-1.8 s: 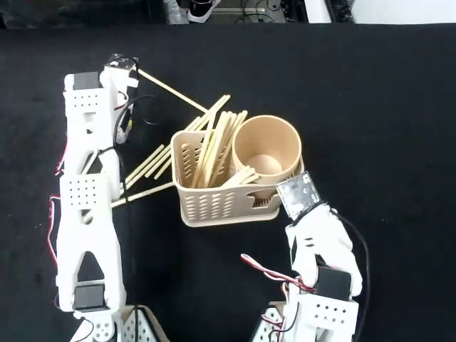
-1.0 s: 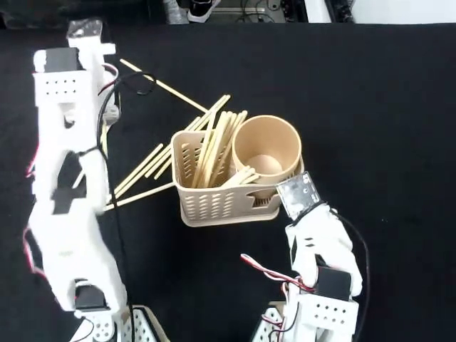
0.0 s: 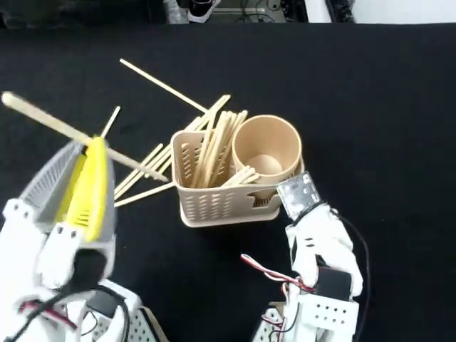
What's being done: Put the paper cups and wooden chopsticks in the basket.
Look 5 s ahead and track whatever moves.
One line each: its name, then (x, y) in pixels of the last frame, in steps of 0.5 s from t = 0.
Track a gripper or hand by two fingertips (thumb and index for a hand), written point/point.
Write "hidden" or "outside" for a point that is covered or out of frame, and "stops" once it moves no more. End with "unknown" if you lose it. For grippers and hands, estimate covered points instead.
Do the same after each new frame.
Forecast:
wooden chopstick: (87, 139) (158, 150) (187, 154) stops
wooden chopstick: (95, 151) (95, 151) (95, 151) (95, 151) (95, 151) hidden hidden (108, 124) (126, 124) (145, 131) (187, 135)
left gripper: (80, 139)/(98, 138) (141, 135)/(176, 143) (96, 113)/(139, 112) (70, 108)/(104, 102) (93, 116)/(114, 114) (95, 110)/(108, 109) (94, 97)/(102, 97) (108, 89)/(121, 88) (115, 102)/(128, 102) (132, 120)/(148, 120) (156, 109)/(180, 114)

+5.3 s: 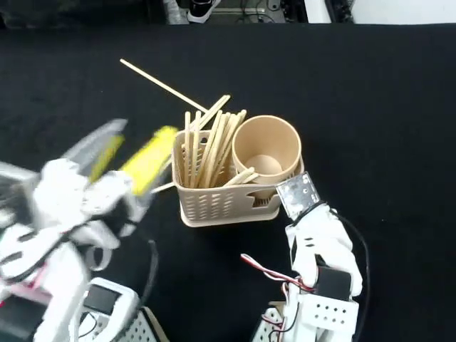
wooden chopstick: (165, 86) (165, 86) (163, 86) (156, 83) stops
wooden chopstick: hidden hidden (119, 187) (118, 183) (108, 182) (122, 184) (134, 189) (132, 190) (132, 190) (132, 188) (134, 174)
wooden chopstick: (157, 158) (157, 158) (154, 156) (141, 148) (120, 135) (109, 133) (128, 113) (156, 111) (181, 135) (200, 153) (200, 153)
wooden chopstick: (186, 136) (186, 136) (181, 134) (157, 123) (131, 93) (107, 80) (109, 72) (140, 87) (179, 123) (210, 151) (210, 151)
left gripper: (126, 120)/(173, 128) (130, 136)/(162, 141) (134, 148)/(152, 151) (134, 148)/(145, 151) (118, 138)/(128, 139) (100, 112)/(114, 112) (108, 84)/(127, 85) (111, 84)/(138, 85) (101, 101)/(140, 101) (98, 119)/(142, 117) (115, 136)/(144, 136)

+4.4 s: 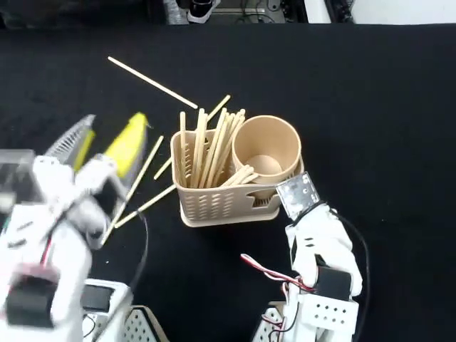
wooden chopstick: (152, 82) (152, 82) (152, 82) (152, 82) (152, 82) (152, 82) (152, 82) (152, 82) (152, 82) (118, 62) (107, 56)
wooden chopstick: (192, 137) (189, 133) (185, 130) (184, 128) (184, 128) (184, 128) (184, 128) (184, 128) (183, 127) (172, 125) (138, 126)
wooden chopstick: (132, 190) (134, 177) (136, 164) (118, 138) (121, 131) (148, 142) (175, 152) (180, 155) stops
left gripper: (94, 115)/(141, 113) (112, 133)/(143, 133) (130, 150)/(145, 152) (114, 126)/(123, 127) (107, 104)/(122, 104) (120, 102)/(148, 101) (134, 100)/(174, 99) (128, 98)/(164, 97) (144, 119)/(169, 124) (158, 128)/(170, 132) (131, 130)/(139, 132)

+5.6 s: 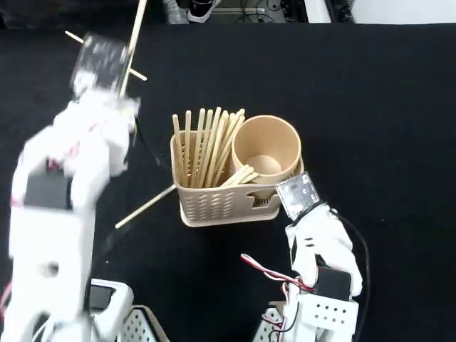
wooden chopstick: (127, 70) (152, 97) (178, 125) (204, 152) stops
left gripper: (118, 107)/(128, 107) (117, 105)/(135, 105) (115, 104)/(142, 103) (113, 102)/(150, 101) (113, 73)/(143, 65) (121, 68)/(148, 56) (116, 65)/(138, 59) (116, 70)/(137, 70) (118, 77)/(140, 77) (130, 75)/(151, 77) (138, 73)/(158, 77)
human hand: outside outside outside outside outside (114, 331)/(124, 333) (121, 312)/(110, 295) (118, 326)/(107, 299) (114, 339)/(114, 322) (134, 328)/(135, 296) (144, 320)/(147, 277)

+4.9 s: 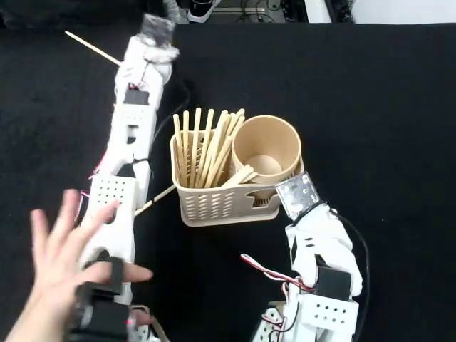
left gripper: (140, 73)/(160, 76) (130, 75)/(149, 78) (121, 75)/(141, 78) (127, 77)/(147, 81) (128, 81)/(148, 84) (126, 83)/(148, 82) (124, 84)/(147, 79) (122, 85)/(145, 75) (110, 84)/(130, 75) (99, 83)/(116, 77) (98, 85)/(140, 73)
human hand: (150, 319)/(151, 274) (117, 327)/(128, 289) (90, 329)/(109, 294) (103, 333)/(125, 300) (98, 339)/(117, 320) (98, 337)/(104, 315) (100, 332)/(91, 303) (105, 325)/(74, 291) (92, 322)/(51, 301) (72, 313)/(26, 326) (50, 325)/(29, 338)

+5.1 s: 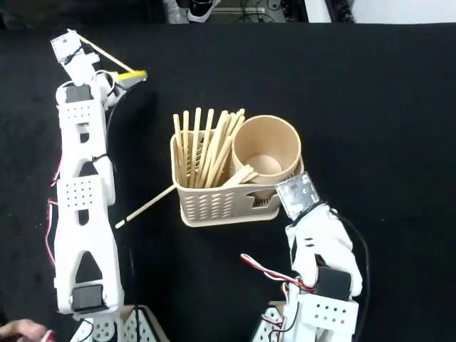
left gripper: (98, 85)/(146, 73) (91, 85)/(150, 66) (67, 98)/(125, 79) (42, 111)/(100, 93) (33, 113)/(87, 92) (83, 82)/(141, 60) (105, 53)/(169, 39) (87, 49)/(149, 47) (77, 48)/(142, 53) (70, 37)/(117, 72) (62, 39)/(116, 79)
human hand: (46, 330)/(32, 338) outside outside outside outside (66, 268)/(51, 319) (56, 238)/(50, 301) (24, 319)/(60, 295) (22, 337)/(32, 297) (64, 319)/(27, 326) outside

